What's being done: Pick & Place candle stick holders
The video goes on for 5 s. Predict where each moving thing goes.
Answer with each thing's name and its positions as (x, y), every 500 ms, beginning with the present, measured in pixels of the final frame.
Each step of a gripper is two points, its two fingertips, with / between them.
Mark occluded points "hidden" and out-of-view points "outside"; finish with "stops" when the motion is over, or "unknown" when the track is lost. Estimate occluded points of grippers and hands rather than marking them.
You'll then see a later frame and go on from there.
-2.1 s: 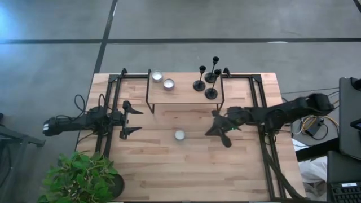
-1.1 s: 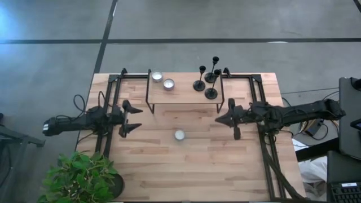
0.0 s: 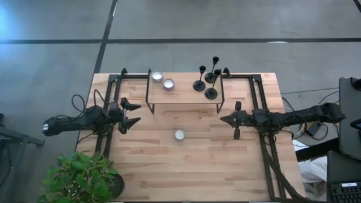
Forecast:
robot's left gripper: (142, 108)/(142, 119) (145, 108)/(146, 120) (159, 112)/(158, 124) (170, 118)/(169, 129) (175, 126)/(173, 137) (177, 126)/(176, 136) (179, 126)/(178, 138) (180, 127)/(179, 139) stops

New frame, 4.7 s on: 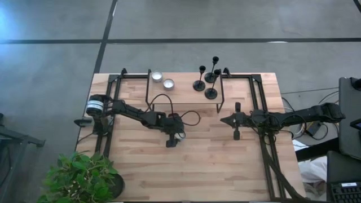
white candle in metal tin: (179, 135) (179, 135) (180, 135) (180, 135) (179, 134) (178, 132) (175, 124) (167, 106) (161, 97) (160, 97) (159, 94)
robot's left gripper: (181, 128)/(180, 140) (182, 128)/(181, 140) (183, 129)/(181, 140) (183, 130)/(182, 140) (186, 130)/(185, 140) (184, 128)/(183, 138) (176, 119)/(174, 130) (166, 99)/(166, 110) (161, 91)/(162, 102) stops

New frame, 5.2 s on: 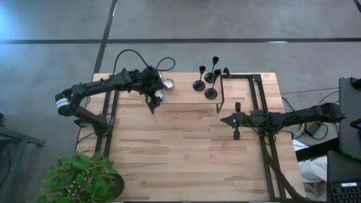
robot's left gripper: (159, 90)/(162, 99) (159, 90)/(162, 99) (158, 90)/(161, 100) (158, 89)/(162, 101) (159, 85)/(162, 97) (161, 73)/(166, 83) (164, 61)/(168, 67) (168, 82)/(166, 99) (156, 102)/(150, 121) (151, 105)/(146, 123) (149, 107)/(145, 124)

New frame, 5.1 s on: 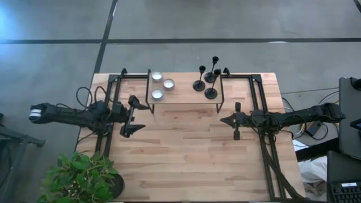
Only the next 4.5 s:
robot's left gripper: (149, 108)/(145, 124) (140, 109)/(137, 125) (142, 114)/(141, 129) stops
robot's right gripper: (220, 120)/(220, 120) (220, 120)/(220, 120) (220, 120)/(220, 120) (220, 120)/(220, 120) (220, 120)/(220, 120) (220, 120)/(220, 120) (223, 123)/(223, 123) (226, 119)/(226, 119) (228, 117)/(228, 117) (229, 117)/(229, 117)

